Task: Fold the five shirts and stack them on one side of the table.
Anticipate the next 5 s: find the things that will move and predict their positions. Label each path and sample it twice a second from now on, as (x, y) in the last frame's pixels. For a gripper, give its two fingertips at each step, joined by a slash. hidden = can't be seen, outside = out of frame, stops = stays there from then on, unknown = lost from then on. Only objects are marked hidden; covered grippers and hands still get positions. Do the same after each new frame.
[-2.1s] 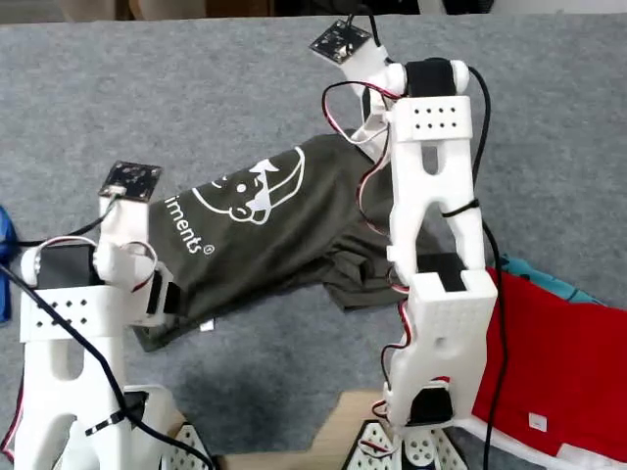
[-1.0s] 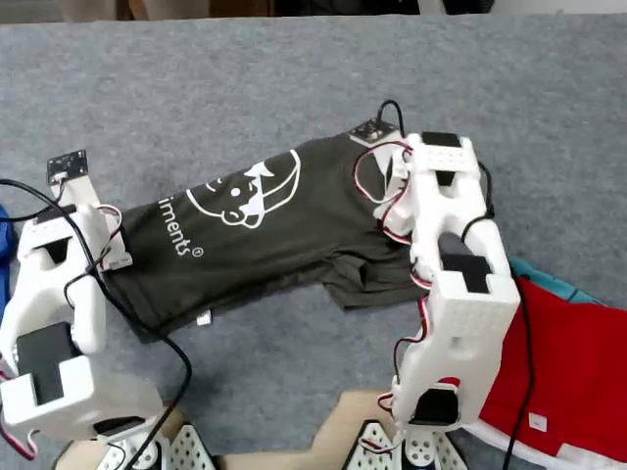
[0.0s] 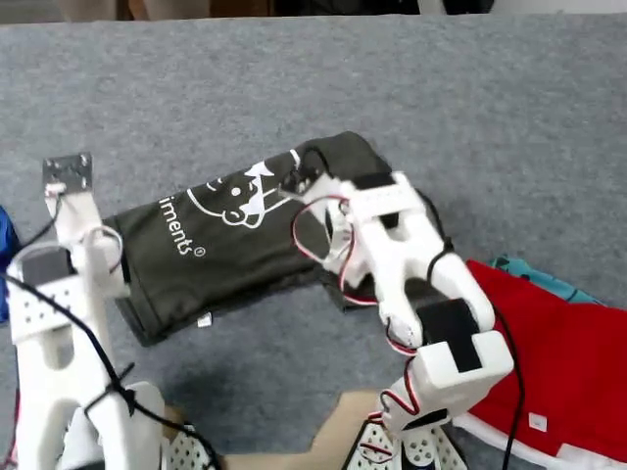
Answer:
left gripper: (123, 279)/(116, 280) (125, 304)/(118, 305) (125, 304)/(118, 305) (125, 304)/(118, 305) (127, 305)/(120, 306) stops
right gripper: (360, 282)/(368, 272) (357, 298)/(371, 281) (383, 278)/(395, 265) (372, 285)/(385, 269) (363, 305)/(377, 287) (372, 295)/(386, 276) (384, 318)/(386, 288) (384, 311)/(383, 281) (381, 277)/(381, 268) (359, 209)/(359, 201) (365, 179)/(365, 170)

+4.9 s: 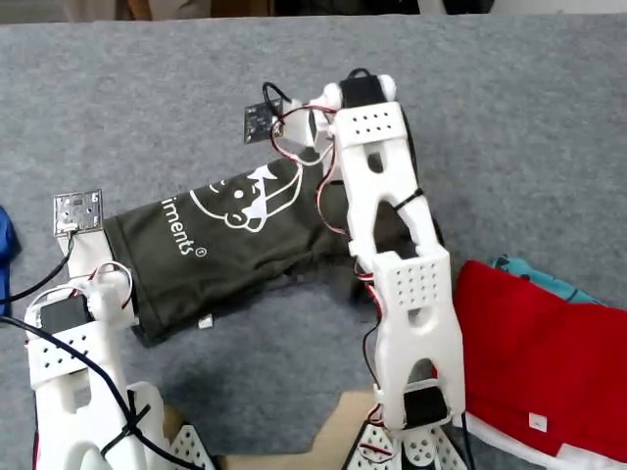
dark olive printed T-shirt: (270, 236) (272, 239) (272, 239) (272, 239) (272, 239) (269, 236) (261, 231) stops
right gripper: (352, 181)/(352, 173) (403, 194)/(407, 179) (400, 283)/(403, 258) (384, 301)/(383, 274) (373, 308)/(371, 288) (372, 276)/(372, 268) (360, 217)/(360, 210) (348, 180)/(351, 167) (387, 167)/(395, 149) (425, 200)/(436, 188) (396, 219)/(404, 211)

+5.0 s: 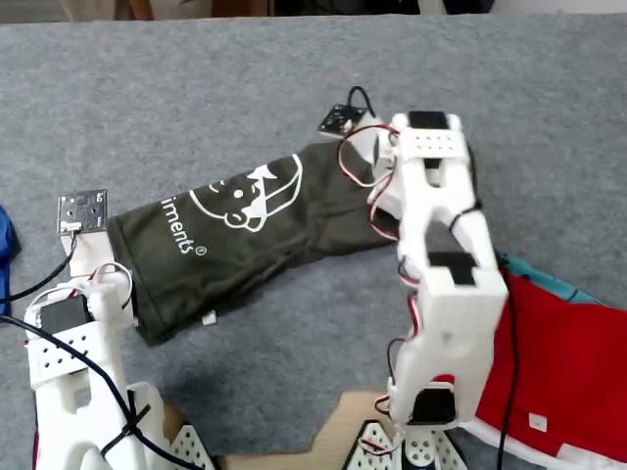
dark olive printed T-shirt: (260, 230) (260, 230) (260, 230) (260, 230) (259, 230) (250, 231) (288, 220) (317, 210) (326, 204) stops
left gripper: (129, 309)/(122, 310) (129, 309)/(122, 310) (137, 288)/(115, 294) (145, 266)/(108, 277) (139, 282)/(114, 292) (124, 277)/(118, 280) (221, 237)/(214, 237) (303, 200)/(296, 199) (347, 181)/(340, 180) (360, 173)/(346, 172) (281, 144)/(248, 146)
right gripper: (396, 219)/(404, 211) (401, 192)/(409, 184) (431, 178)/(440, 174) (460, 164)/(471, 164) (460, 165)/(471, 165) (460, 165)/(471, 165) (471, 162)/(482, 162) (479, 160)/(490, 161) (480, 160)/(491, 161) (480, 160)/(491, 161) (451, 160)/(462, 159)

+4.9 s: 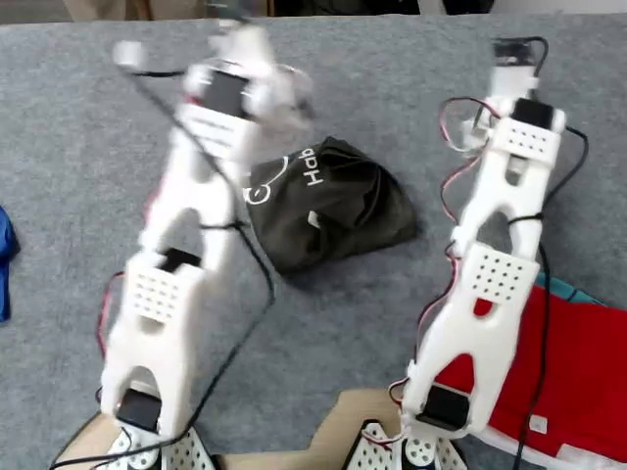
left gripper: (304, 133)/(267, 135) (190, 185)/(170, 190) (180, 189)/(164, 194) (174, 192)/(161, 197) stops
right gripper: (477, 157)/(488, 157) (348, 172)/(357, 167) (363, 154)/(372, 149) (371, 137)/(380, 132) (334, 158)/(342, 152) (327, 182)/(335, 175) (348, 188)/(356, 182) (388, 204)/(396, 198) (437, 216)/(445, 211) (350, 190)/(358, 183) (365, 200)/(373, 193)

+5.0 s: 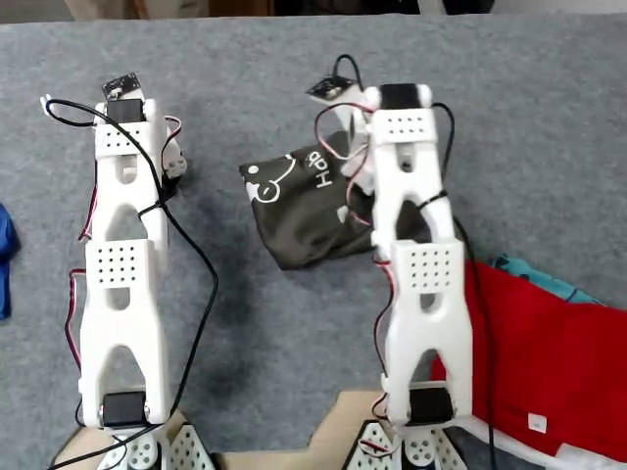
left gripper: (174, 192)/(161, 197) (174, 192)/(161, 197) (174, 192)/(161, 197) (242, 173)/(229, 176) (267, 173)/(255, 176) (274, 176)/(262, 179) (259, 169)/(247, 172) (241, 164)/(229, 167) (250, 167)/(231, 172) (258, 169)/(232, 177) (265, 172)/(236, 182)
right gripper: (365, 200)/(373, 193) (406, 208)/(414, 201) (434, 213)/(442, 207) (417, 206)/(425, 199) (405, 206)/(412, 199) (398, 208)/(406, 201) (398, 206)/(407, 198) (401, 196)/(414, 187) (393, 202)/(415, 194) (386, 209)/(416, 201) (378, 210)/(406, 203)

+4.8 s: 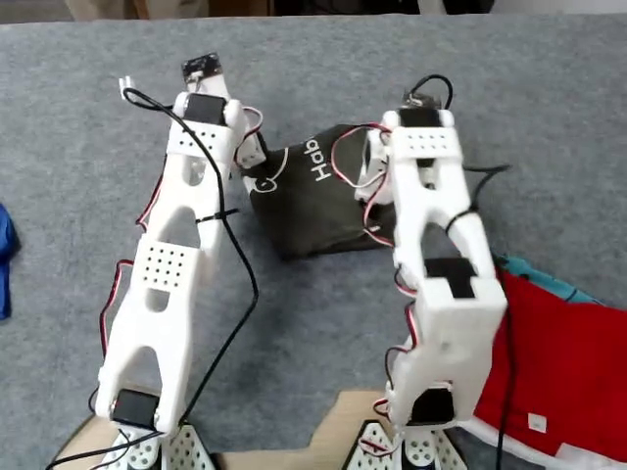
dark olive printed T-shirt: (331, 193) (328, 192) (326, 191) (339, 184) (407, 224) (505, 296) (543, 331) (539, 341) (538, 349) stops
blue T-shirt: (3, 262) (3, 262) (3, 262) (3, 262) (3, 262) (3, 262) (3, 262) (3, 262) (3, 262) (17, 256) (52, 240)
left gripper: (264, 170)/(233, 180) (266, 175)/(241, 184) (268, 179)/(256, 184) (277, 171)/(270, 174) (338, 198)/(331, 200) (431, 255)/(424, 254) (430, 238)/(418, 237) (366, 172)/(345, 174) (328, 132)/(302, 136) outside outside
right gripper: (381, 212)/(416, 205) (373, 206)/(390, 200) (371, 202)/(379, 198) (390, 189)/(397, 185) (462, 232)/(470, 229) (563, 319)/(570, 315) (604, 345)/(614, 341) (605, 331)/(621, 326) (544, 304)/(561, 300) (445, 272)/(458, 271) (428, 267)/(441, 265)

